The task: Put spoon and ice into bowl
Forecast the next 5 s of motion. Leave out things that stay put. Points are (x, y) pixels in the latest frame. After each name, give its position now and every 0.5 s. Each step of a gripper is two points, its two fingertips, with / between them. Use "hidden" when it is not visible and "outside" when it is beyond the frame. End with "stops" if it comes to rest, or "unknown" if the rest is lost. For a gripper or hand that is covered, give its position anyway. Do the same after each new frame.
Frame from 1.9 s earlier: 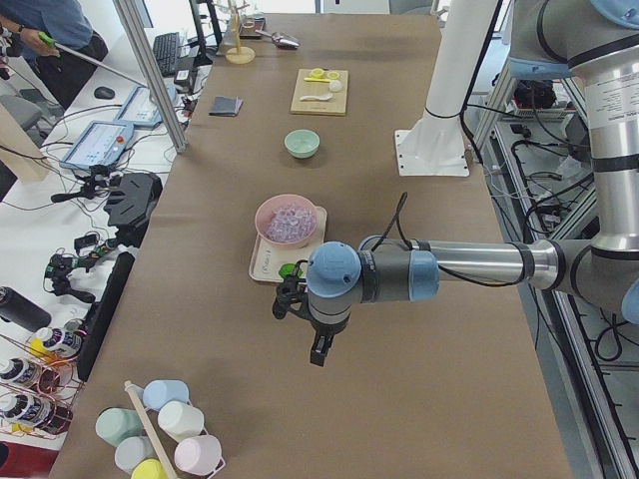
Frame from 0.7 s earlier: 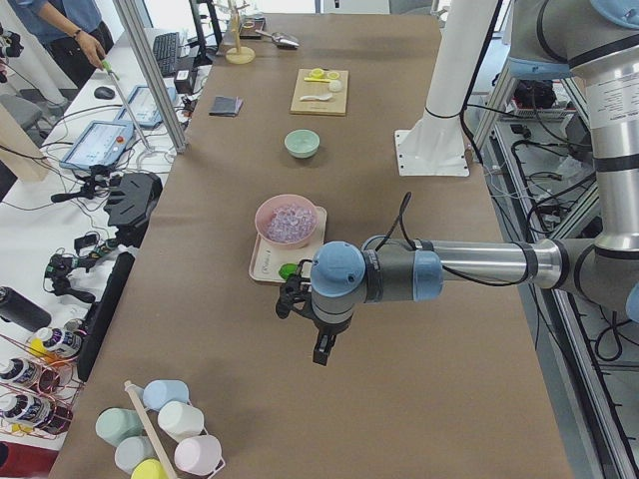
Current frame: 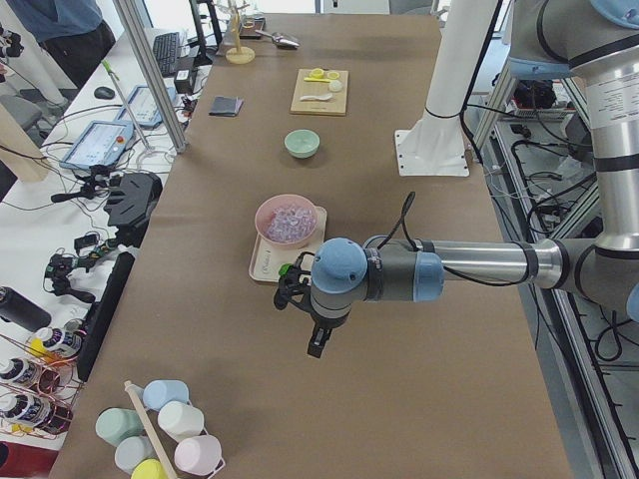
white spoon: (318, 98) (318, 98) (318, 98) (318, 98) (318, 98) (318, 98) (318, 98) (318, 98) (315, 102) (309, 115) (303, 129)
robot's left gripper: (318, 346)/(332, 310) (318, 338)/(332, 302) (314, 327)/(326, 291) (300, 302)/(309, 267) (288, 272)/(295, 239) (282, 252)/(289, 221) (283, 248)/(290, 218) (283, 248)/(290, 217) (284, 243)/(289, 213) (281, 235)/(287, 210) (280, 231)/(286, 206)
robot's right gripper: (336, 6)/outside (334, 7)/(332, 1) (327, 6)/(327, 1) (320, 23)/(321, 18) (313, 51)/(314, 45) (313, 83)/(313, 77) (310, 97)/(310, 91) (311, 101)/(311, 97) (308, 102)/(308, 101) (301, 113)/(302, 113) (292, 129)/(293, 128)

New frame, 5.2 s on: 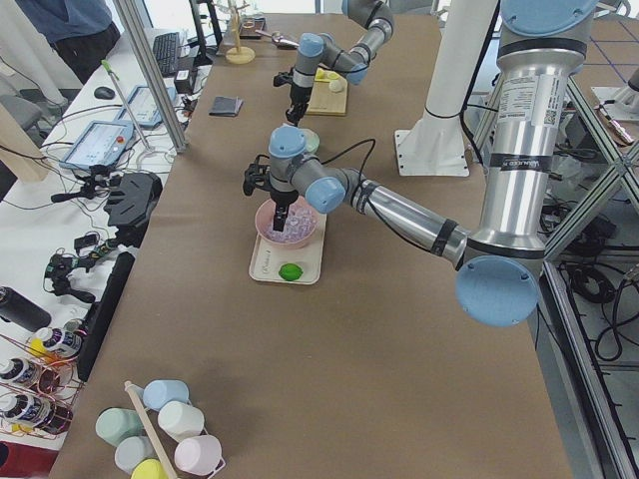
robot's left gripper: (280, 230)/(287, 205) (280, 220)/(286, 197) (279, 220)/(287, 197) (270, 219)/(289, 203) (272, 218)/(294, 206) (271, 224)/(294, 213) (263, 219)/(287, 213) (266, 227)/(288, 222) (271, 231)/(290, 227) (275, 231)/(287, 229) (277, 231)/(285, 229)
robot's right gripper: (291, 131)/(292, 130) (290, 131)/(291, 130) (286, 130)/(296, 124) (289, 118)/(298, 110) (290, 96)/(296, 88) (294, 66)/(298, 59) (294, 49)/(299, 43) (294, 37)/(298, 30) (293, 31)/(298, 25) stops

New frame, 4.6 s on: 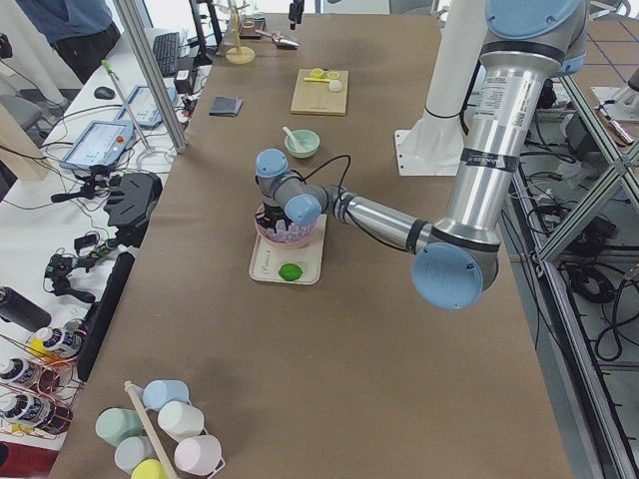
clear ice cube: (281, 227) (279, 218) (285, 193) (294, 160) (303, 132) hidden hidden hidden hidden (298, 148) (298, 148)
robot's left gripper: (275, 232)/(287, 229) (276, 227)/(284, 225) (277, 183)/(285, 180) (296, 144)/(302, 140) (302, 134)/(308, 130) (299, 139)/(312, 128) (293, 169)/(308, 154) (275, 204)/(289, 185) (270, 252)/(285, 229) (277, 308)/(295, 280) (291, 334)/(308, 303)
robot's right gripper: (293, 29)/(299, 23) (292, 28)/(298, 23) (293, 27)/(298, 22) (297, 22)/(300, 16) (301, 18)/(304, 12) (305, 17)/(307, 10) (308, 16)/(308, 9) (313, 15)/(311, 8) (313, 14)/(311, 6) (313, 13)/(310, 5) (316, 8)/(313, 0)

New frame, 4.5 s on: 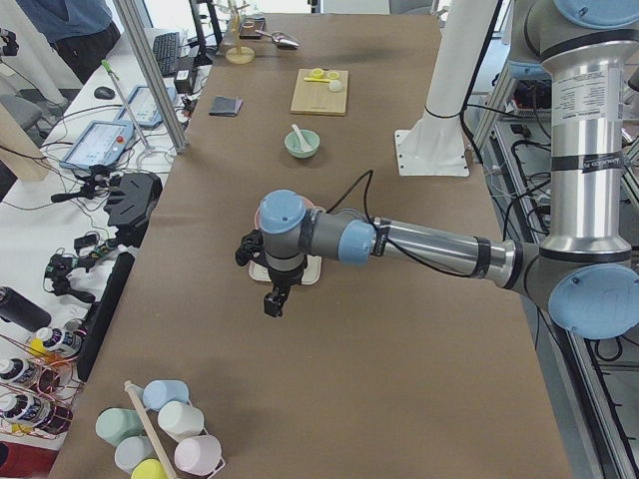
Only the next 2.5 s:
robot's left gripper: (277, 310)/(295, 281) (291, 334)/(308, 303) (297, 338)/(309, 304) (299, 337)/(307, 302) stops

